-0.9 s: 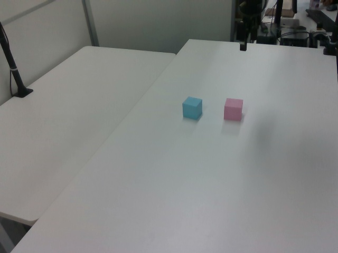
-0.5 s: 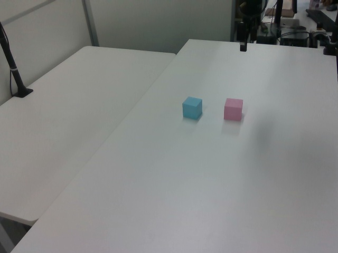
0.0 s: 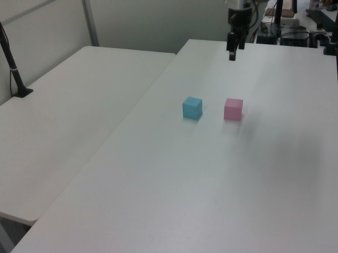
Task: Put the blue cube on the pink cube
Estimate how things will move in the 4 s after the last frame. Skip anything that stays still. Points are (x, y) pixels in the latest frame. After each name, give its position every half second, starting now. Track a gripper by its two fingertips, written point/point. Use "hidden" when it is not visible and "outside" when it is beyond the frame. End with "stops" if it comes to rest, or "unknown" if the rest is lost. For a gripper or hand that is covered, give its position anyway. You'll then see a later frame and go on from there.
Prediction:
blue cube: (192, 108) (192, 108) (189, 109) (189, 109) (187, 98) (213, 85) (234, 90) (236, 95) (234, 96)
gripper: (242, 49)/(234, 60) (207, 83)/(198, 95) (195, 100)/(186, 112) (196, 103)/(187, 115) (193, 104)/(187, 113) (217, 84)/(212, 93) (242, 90)/(239, 99) (241, 94)/(237, 103) (240, 93)/(235, 106)

